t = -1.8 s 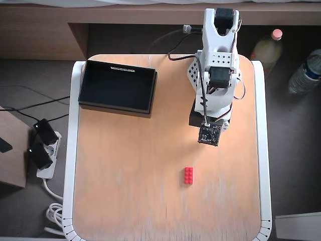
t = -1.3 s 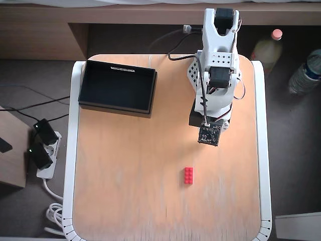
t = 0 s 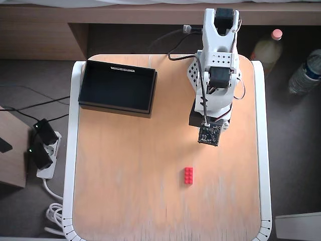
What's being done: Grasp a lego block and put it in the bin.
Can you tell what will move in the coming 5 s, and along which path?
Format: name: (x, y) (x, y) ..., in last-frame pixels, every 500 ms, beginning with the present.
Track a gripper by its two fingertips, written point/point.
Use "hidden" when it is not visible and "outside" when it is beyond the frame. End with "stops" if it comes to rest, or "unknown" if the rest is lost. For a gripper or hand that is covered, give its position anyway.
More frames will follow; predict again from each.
white robot gripper: (207, 133)/(213, 134) (207, 133)/(213, 134) (206, 133)/(213, 134) (205, 136)/(212, 136) (202, 139)/(209, 138) (188, 152)/(198, 153) (181, 164)/(197, 167) (180, 173)/(196, 175) (181, 176)/(196, 178) (182, 173)/(197, 176) (183, 173)/(198, 176)

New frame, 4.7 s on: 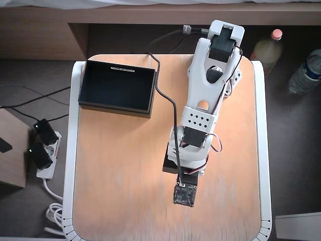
red lego block: hidden hidden hidden hidden hidden hidden hidden (137, 83) (127, 81) (118, 79) (114, 81)
white robot gripper: (183, 171)/(198, 174) (184, 174)/(197, 177) (185, 178)/(196, 180) (187, 180)/(196, 181) (181, 176)/(190, 178) (167, 147)/(176, 151) (152, 113)/(158, 120) (136, 79)/(140, 89) (126, 76)/(129, 86) (117, 74)/(119, 85) (113, 76)/(114, 87)

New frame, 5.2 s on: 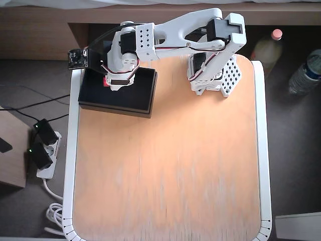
red lego block: (112, 82) (117, 97) stops
white robot gripper: (111, 77)/(112, 88) (111, 77)/(112, 92) (104, 96)/(106, 108) (146, 126)/(151, 129) (199, 149)/(206, 148) (201, 148)/(207, 148) (203, 141)/(209, 142) (205, 132)/(211, 134) stops

